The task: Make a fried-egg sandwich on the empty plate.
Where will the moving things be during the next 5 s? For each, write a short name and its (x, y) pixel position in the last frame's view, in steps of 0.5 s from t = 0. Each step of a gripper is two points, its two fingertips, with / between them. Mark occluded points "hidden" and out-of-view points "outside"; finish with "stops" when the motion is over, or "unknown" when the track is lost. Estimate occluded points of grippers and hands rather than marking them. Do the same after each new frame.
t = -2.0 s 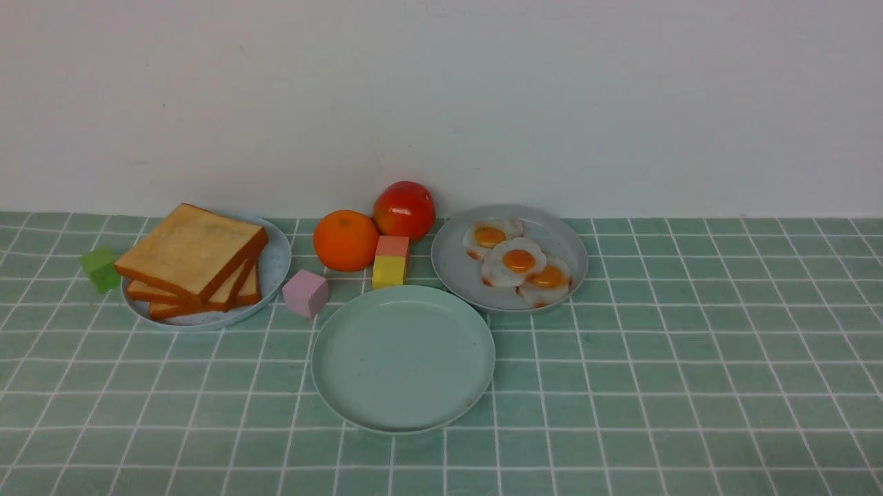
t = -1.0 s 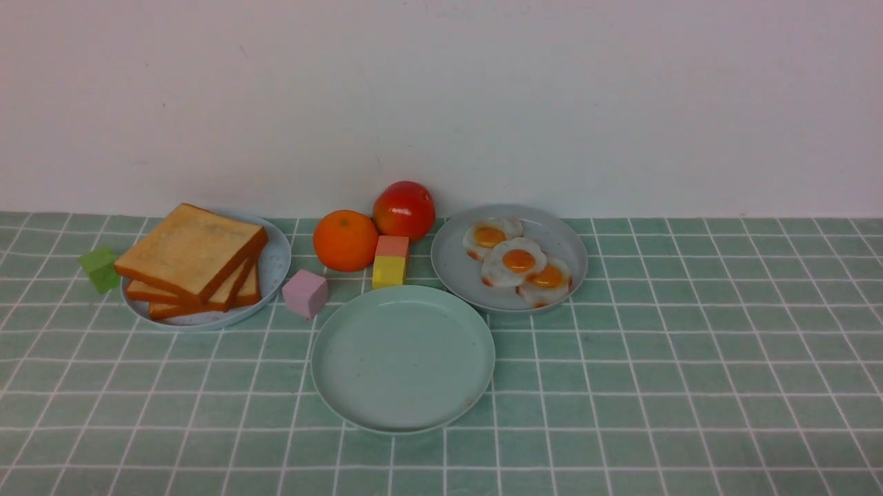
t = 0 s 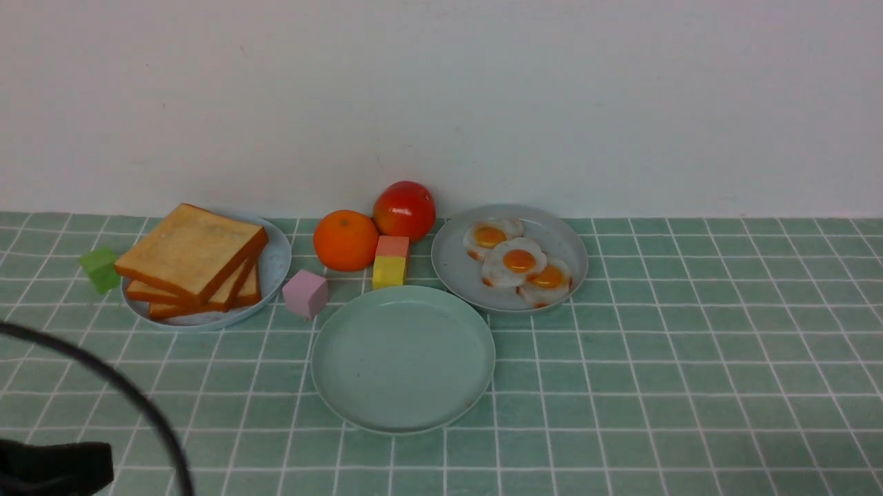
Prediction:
toast slice: (192, 251) (192, 251) (192, 251) (186, 251) (212, 265) (288, 302) (364, 339) (410, 361) stops
robot's left gripper: (89, 460)/(89, 460) (166, 282)/(166, 282) (186, 255)/(206, 262) (197, 271)/(224, 282) (199, 226)/(201, 227) (411, 353)/(413, 355) (401, 363)/(420, 395) (311, 258)/(321, 262) (84, 386)/(84, 386) (96, 385)/(96, 385) (96, 386)/(96, 386)
robot's right gripper: outside outside outside outside outside outside (882, 421)/outside (740, 297)/(763, 291) (569, 267)/(590, 267) (523, 241)/(545, 241) (515, 227)/(537, 229)

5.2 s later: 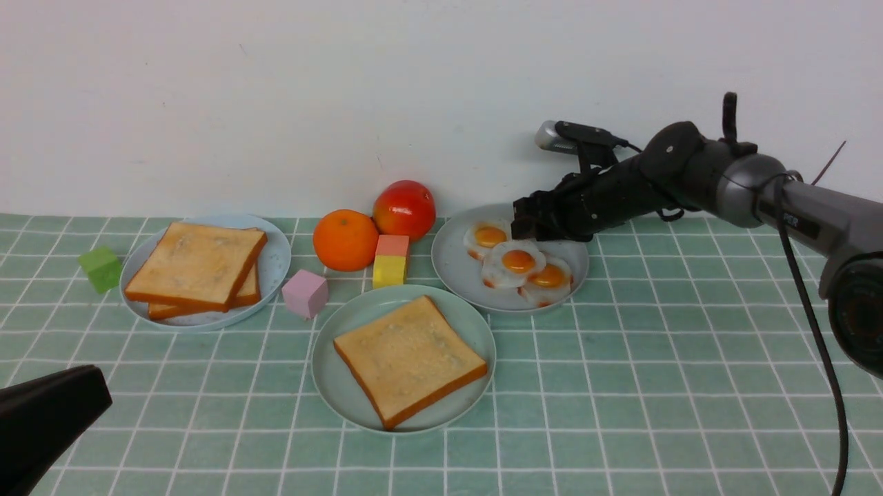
fried egg: (515, 262) (509, 266) (514, 258) (502, 264) (452, 308) (426, 332) (410, 349) stops
robot's left gripper: (96, 386)/(96, 386) (96, 386)/(96, 386) (96, 386)/(96, 386) (77, 413)/(78, 413) (80, 401)/(81, 401) (88, 374)/(90, 375) (88, 373)/(91, 374) (198, 389)/(198, 389) (223, 267)/(223, 267) (215, 259)/(249, 269) (232, 264)/(244, 268)
robot's right gripper: (514, 230)/(536, 232) (508, 243)/(528, 246) (520, 239)/(527, 240) (533, 179)/(538, 180) (406, 281)/(413, 282) (418, 294)/(423, 297) (428, 291)/(463, 308) (671, 211)/(673, 210) (863, 282)/(865, 282) outside (879, 314)/(882, 313)

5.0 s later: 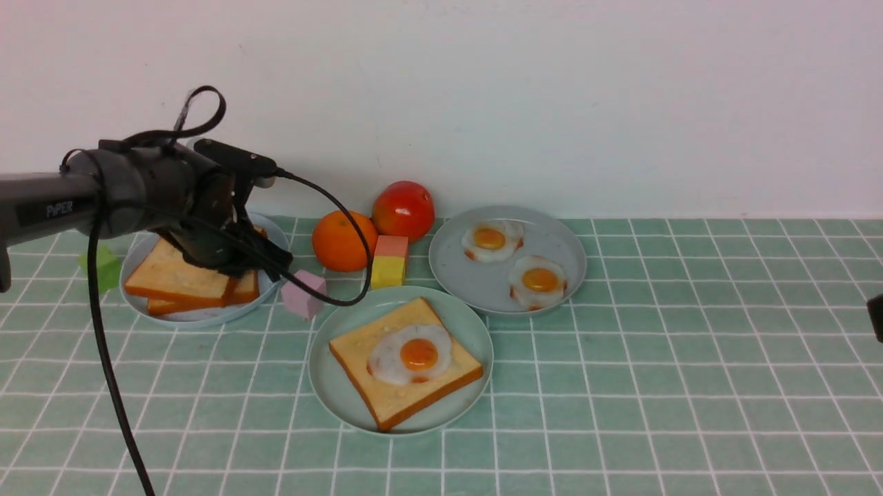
toast slice: (195, 265) (279, 259) (396, 331) (400, 349) stops
robot's left gripper: (232, 264)/(244, 268) (305, 246)/(312, 252) (415, 343)/(418, 350) (423, 366)/(429, 375) (432, 341)/(454, 370) (346, 291)/(346, 291) outside outside outside stops
robot's right gripper: (879, 314)/(882, 313) (881, 327)/outside (871, 359)/(876, 356) (865, 367)/(872, 364) outside outside outside outside outside outside outside

